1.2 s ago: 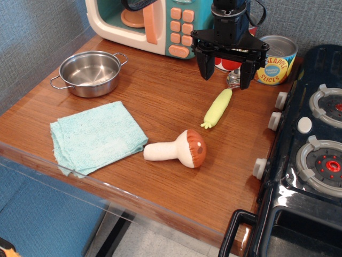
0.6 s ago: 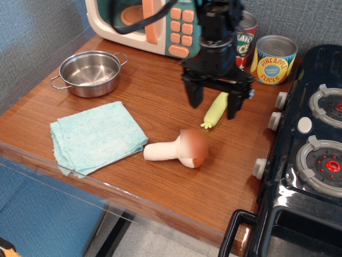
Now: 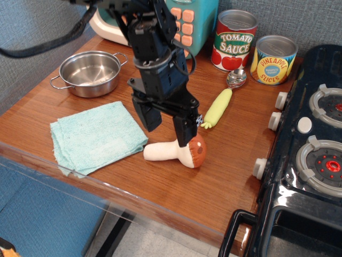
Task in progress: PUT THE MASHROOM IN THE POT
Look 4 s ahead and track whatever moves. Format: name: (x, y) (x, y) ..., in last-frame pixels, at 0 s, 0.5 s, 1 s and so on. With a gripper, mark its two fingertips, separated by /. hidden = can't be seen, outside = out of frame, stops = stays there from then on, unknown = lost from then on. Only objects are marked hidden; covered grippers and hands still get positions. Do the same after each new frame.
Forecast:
plush mushroom with brown cap: (179, 149) (179, 149) (180, 150) (176, 141) (149, 95) (123, 49) (107, 41) (94, 42) (99, 62)
black robot gripper: (151, 131)/(183, 146) (169, 139)/(203, 154) (178, 145)/(207, 159) (176, 140)/(200, 152) (148, 95)/(172, 103) (120, 50)/(144, 54) (102, 41)/(130, 44) (87, 41)/(119, 43) (83, 41)/(117, 44)

